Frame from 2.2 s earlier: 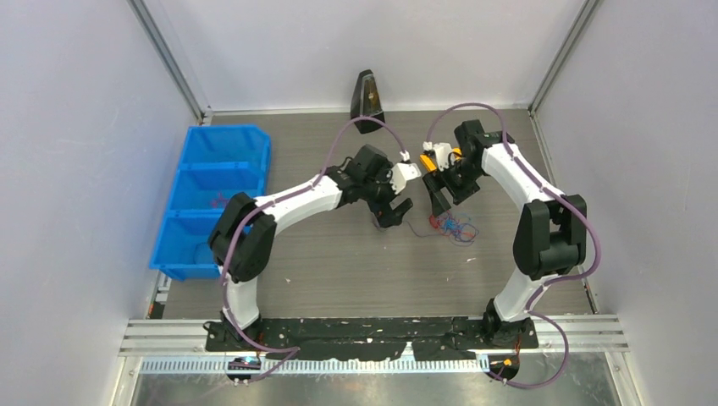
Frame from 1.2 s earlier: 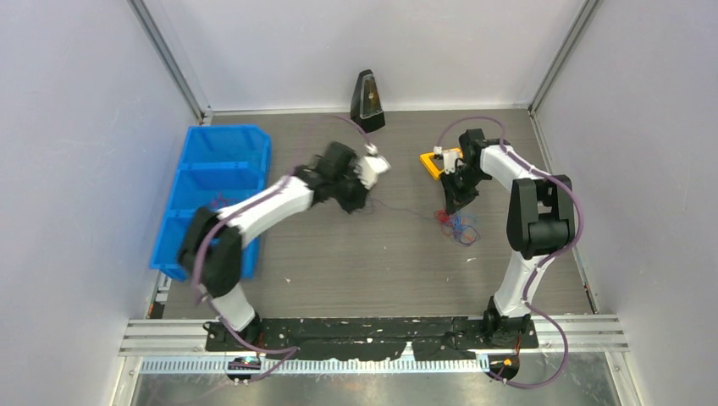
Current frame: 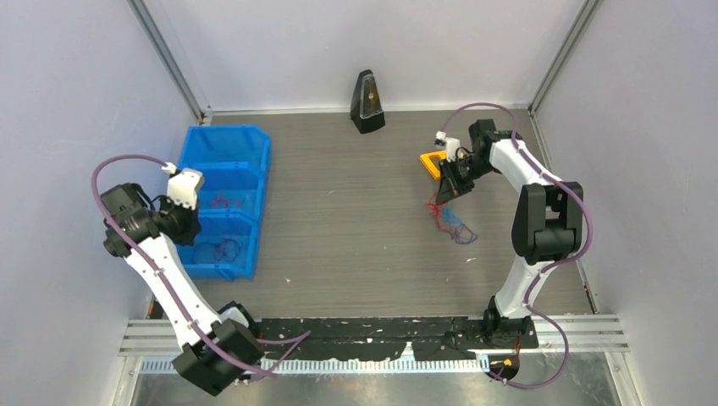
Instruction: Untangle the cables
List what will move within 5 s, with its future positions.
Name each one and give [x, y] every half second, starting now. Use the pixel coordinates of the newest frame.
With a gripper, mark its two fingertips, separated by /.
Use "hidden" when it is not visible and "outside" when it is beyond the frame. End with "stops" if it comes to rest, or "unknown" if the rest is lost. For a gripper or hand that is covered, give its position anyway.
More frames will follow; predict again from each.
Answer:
red cable: [440, 216] [423, 203] [402, 193] [374, 195] [367, 200] [348, 193] [333, 215] [321, 226] stops
blue cable: [452, 219] [435, 202] [418, 194] [391, 198] [396, 192] [418, 181] [414, 207] [406, 227] [400, 210] [374, 167] [341, 157]
purple cable: [462, 233] [441, 225] [411, 222] [371, 226] [360, 235] [306, 227] [326, 226] stops
robot's left gripper: [200, 226]/[201, 226] [185, 247]/[186, 247] [207, 188]/[235, 216] [352, 182]/[365, 213] [369, 185]/[370, 187] [332, 201]/[332, 202] [320, 214]/[321, 215] [309, 204]/[324, 222] [280, 176]/[306, 196] [316, 166]/[334, 196] [349, 164]/[355, 171]
robot's right gripper: [438, 203]/[439, 202] [422, 185]/[423, 185] [403, 175]/[404, 175] [378, 180]/[378, 180] [386, 176]/[386, 176] [405, 170]/[406, 170] [419, 173]/[425, 169] [406, 214]/[420, 202] [405, 221]/[405, 220] [369, 153]/[370, 153] [345, 158]/[346, 158]

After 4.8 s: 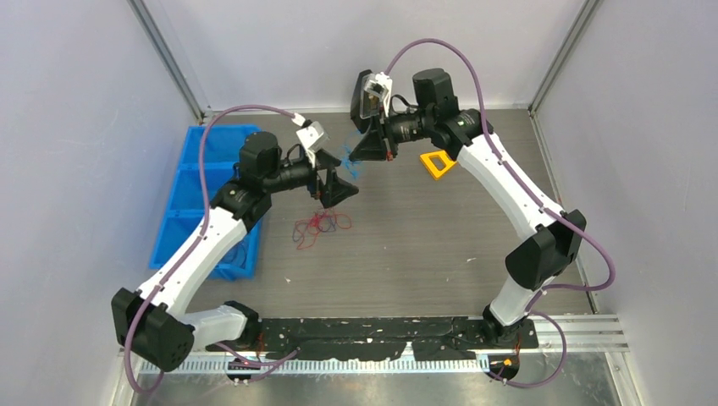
red cable: [321, 225] [321, 225] [321, 225] [321, 225] [321, 226] [322, 226] [328, 188] [329, 180] [329, 180] [329, 180] [344, 174]
blue cable: [351, 160] [319, 150] hidden hidden hidden hidden hidden hidden hidden hidden hidden
purple cable: [321, 225] [321, 225] [321, 225] [321, 225] [321, 225] [321, 224] [322, 188] stops
robot's left gripper: [343, 164]/[359, 188] [319, 154]/[320, 155] [226, 133]/[228, 134] [205, 138]/[229, 138] [215, 163]/[243, 162] [231, 171]/[255, 172] [261, 190]/[283, 206] [308, 177]/[322, 196] [312, 170]/[328, 192] [316, 169]/[326, 183] [312, 179]/[313, 179]
robot's right gripper: [350, 158]/[350, 157] [350, 153]/[354, 142] [365, 157]/[376, 142] [337, 199]/[347, 182] [308, 225]/[318, 202] [323, 216]/[324, 214] [332, 163]/[333, 162] [325, 171]/[325, 171] [326, 170]/[326, 169] [327, 172]/[327, 171] [345, 161]/[345, 160]

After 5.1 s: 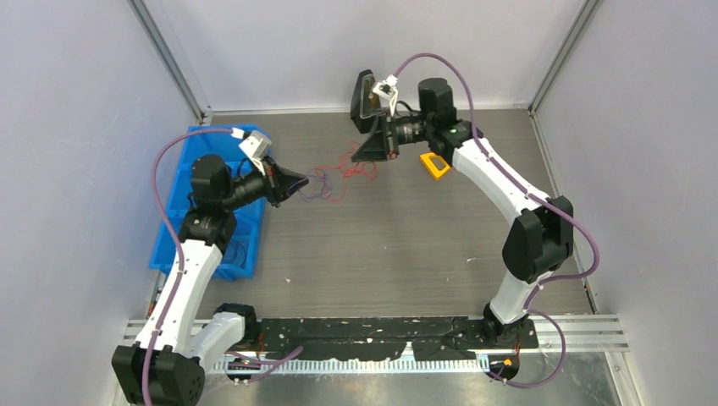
red cable: [347, 173] [393, 169] [422, 194] [417, 192] [406, 191] [393, 182] [368, 172] [344, 168] [305, 171] [229, 185] [223, 196]
purple cable: [316, 186] [294, 181] [195, 160] [198, 200] [213, 244] [221, 250] stops
robot's left gripper: [307, 178]/[308, 178] [242, 166]/[243, 166] [180, 153]/[181, 153] [194, 163]/[195, 163] [185, 211]/[186, 212] [189, 197]/[220, 213] [310, 149]/[326, 174] [349, 162]/[354, 171] [305, 161]/[305, 161] [228, 171]/[228, 172] [205, 164]/[224, 188]
robot's right gripper: [352, 159]/[353, 157] [409, 161]/[410, 161] [429, 180]/[429, 179] [422, 180]/[422, 180] [412, 179]/[413, 178] [401, 171]/[401, 170] [368, 148]/[369, 147] [349, 157]/[349, 157] [356, 156]/[358, 149] [375, 161]/[384, 151] [379, 168]/[389, 158]

